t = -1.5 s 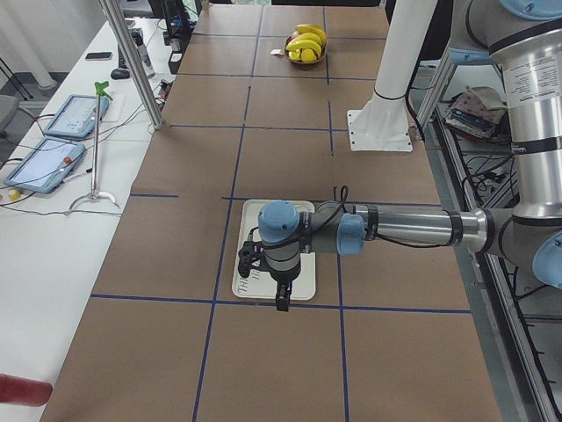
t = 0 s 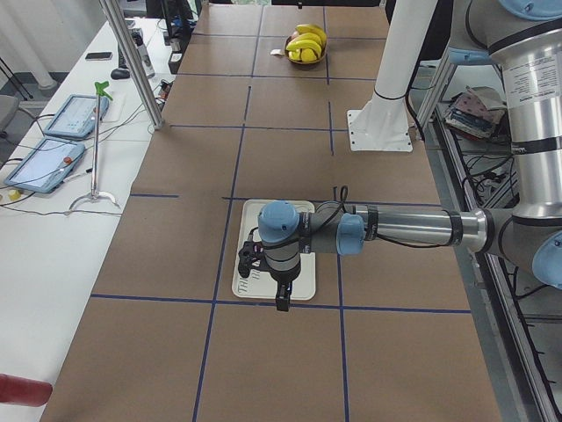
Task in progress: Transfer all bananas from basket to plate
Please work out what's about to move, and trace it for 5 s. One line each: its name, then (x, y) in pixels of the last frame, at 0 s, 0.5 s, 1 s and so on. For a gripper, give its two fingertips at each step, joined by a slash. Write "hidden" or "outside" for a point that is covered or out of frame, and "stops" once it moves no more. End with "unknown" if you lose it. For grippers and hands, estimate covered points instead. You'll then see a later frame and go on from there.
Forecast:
curved yellow banana: (313, 32) (313, 32) (313, 32) (314, 31) (314, 31) (316, 29) (322, 20) (315, 21) (308, 30) (302, 51) (297, 72)
robot's left gripper: (285, 306)/(290, 275) (285, 306)/(290, 275) (286, 306)/(290, 275) (286, 307)/(291, 276) (286, 307)/(291, 276) (286, 306)/(291, 276) (286, 306)/(290, 275) (279, 297)/(286, 267) (249, 271)/(261, 244) (237, 241)/(250, 217) (245, 181)/(258, 159)
robot's right gripper: (301, 10)/(304, 4) (298, 24)/(303, 17) (301, 32)/(305, 24) (303, 35)/(306, 28) (304, 35)/(305, 31) (306, 32)/(307, 28) (311, 25)/(313, 22) (305, 24)/(306, 23) (295, 30)/(297, 29) (288, 52)/(291, 51) (281, 75)/(285, 75)

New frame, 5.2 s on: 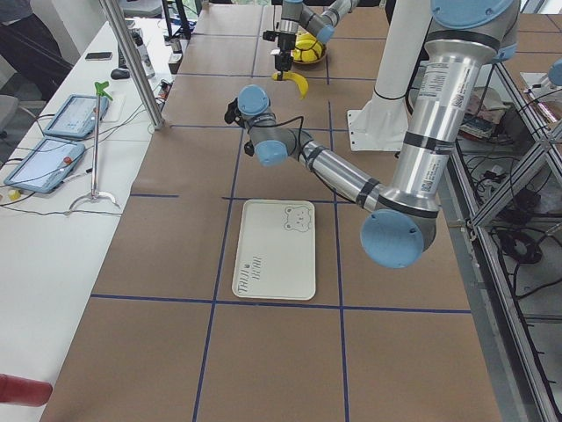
curved yellow banana: (294, 80) hidden hidden hidden hidden hidden hidden hidden hidden (284, 112) (267, 149)
robot's left gripper: (255, 153)/(268, 133) (276, 122)/(290, 104) (290, 107)/(305, 89) (297, 102)/(312, 85) (301, 101)/(315, 87) (306, 101)/(316, 90) (307, 99)/(315, 91) (308, 100)/(315, 93) (307, 102)/(314, 94) (299, 115)/(304, 106) (275, 148)/(279, 139)
robot's right gripper: (280, 81)/(284, 81) (280, 88)/(284, 88) (281, 93)/(284, 93) (283, 95)/(286, 96) (284, 95)/(287, 96) (284, 95)/(287, 96) (283, 95)/(287, 96) (282, 93)/(288, 94) (280, 90)/(288, 92) (275, 89)/(283, 90) (272, 87)/(280, 83)

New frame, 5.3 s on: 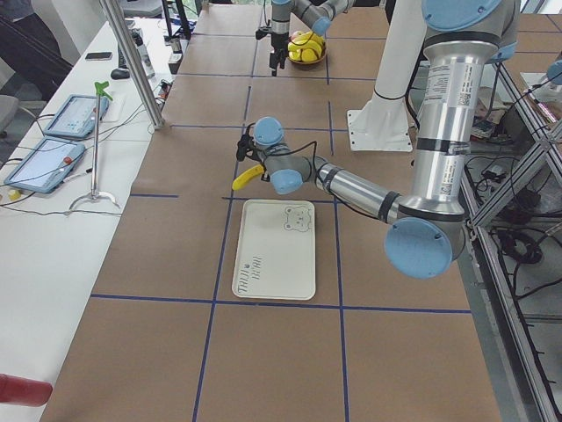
curved yellow banana: (256, 174) (258, 213) (261, 252) (263, 265) (266, 269) (269, 270) stops
robot's left gripper: (270, 175)/(273, 166) (270, 229)/(272, 219) (273, 264)/(276, 255) (277, 272)/(280, 262) (276, 273)/(280, 261) (274, 272)/(284, 250) (265, 253)/(275, 231) (263, 249)/(273, 227) stops
robot's right gripper: (275, 77)/(282, 71) (282, 69)/(287, 60) (282, 68)/(288, 60) (282, 69)/(287, 60) (282, 69)/(287, 60) (282, 68)/(287, 59) (289, 58)/(292, 49) (300, 45)/(299, 35) (303, 46)/(302, 38) (303, 49)/(300, 41) (302, 51)/(300, 44)

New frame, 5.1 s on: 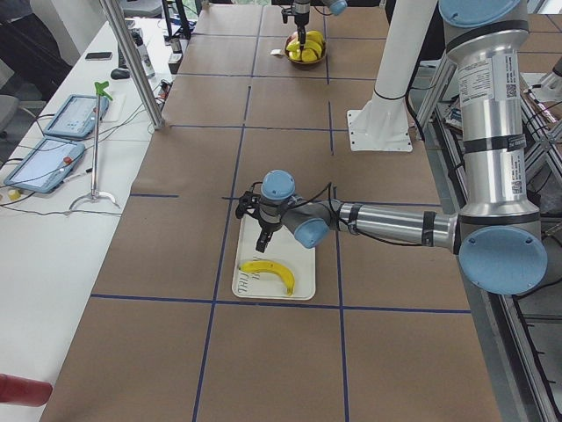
bright yellow banana: (305, 45) (305, 45) (305, 45) (305, 43) (305, 38) (304, 37) (298, 52) (293, 66) (288, 80) (291, 89) (293, 97)
robot's left gripper: (263, 248)/(273, 226) (262, 248)/(273, 226) (263, 248)/(273, 226) (262, 249)/(273, 227) (263, 248)/(273, 226) (261, 245)/(271, 223) (260, 219)/(267, 197) (274, 157)/(281, 136) (298, 116)/(306, 96) (304, 106)/(315, 87) (301, 110)/(315, 94)
robot's right gripper: (302, 51)/(300, 44) (302, 51)/(300, 46) (302, 52)/(300, 46) (301, 52)/(300, 48) (301, 48)/(300, 45) (299, 39)/(299, 37) (287, 49)/(288, 49) (280, 71)/(282, 72) (283, 86)/(285, 88) (284, 98)/(286, 99) (289, 103)/(291, 104)

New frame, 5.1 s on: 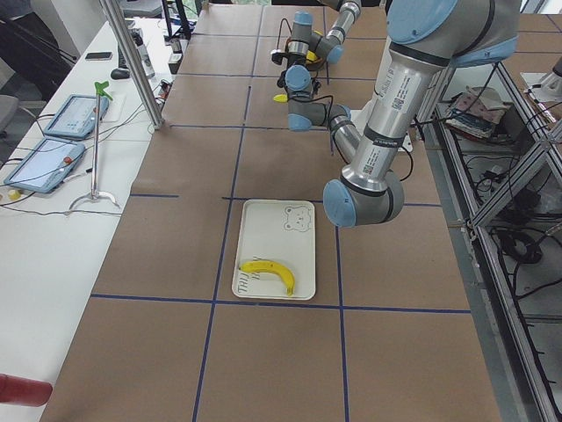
bright yellow banana: (293, 98) (293, 99) (293, 99) (293, 100) (292, 102) (285, 110) (270, 134) (260, 162) (256, 193) (260, 228) (260, 239)
robot's left gripper: (301, 111)/(315, 94) (305, 111)/(317, 98) (308, 111)/(317, 100) (310, 109)/(315, 102) (310, 108)/(315, 101) (304, 116)/(308, 109) (284, 138)/(286, 130) (275, 167)/(278, 159) (266, 209)/(270, 201) (276, 242)/(279, 233) (277, 243)/(278, 234)
robot's right gripper: (289, 103)/(291, 104) (289, 103)/(292, 104) (289, 103)/(292, 104) (289, 103)/(291, 104) (285, 99)/(290, 101) (281, 97)/(287, 99) (275, 92)/(284, 91) (279, 80)/(287, 74) (281, 72)/(288, 65) stops

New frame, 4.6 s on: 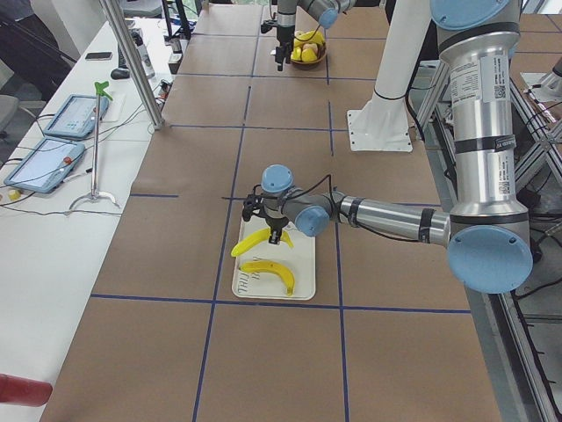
bright yellow banana: (261, 237) (259, 240) (258, 242) (259, 245) (261, 247) (264, 249) stops
robot's left gripper: (277, 243)/(279, 234) (276, 244)/(277, 235) (273, 246)/(274, 237) (273, 245)/(275, 235) (275, 244)/(277, 232) (272, 230)/(278, 208) (265, 210)/(272, 189) (267, 208)/(275, 187) stops
robot's right gripper: (281, 72)/(288, 65) (281, 72)/(288, 65) (281, 72)/(288, 65) (281, 72)/(288, 65) (280, 72)/(288, 65) (281, 64)/(287, 58) (296, 47)/(298, 39) (307, 37)/(307, 26) (308, 41)/(307, 31) (315, 45)/(313, 35) (314, 44)/(314, 40)

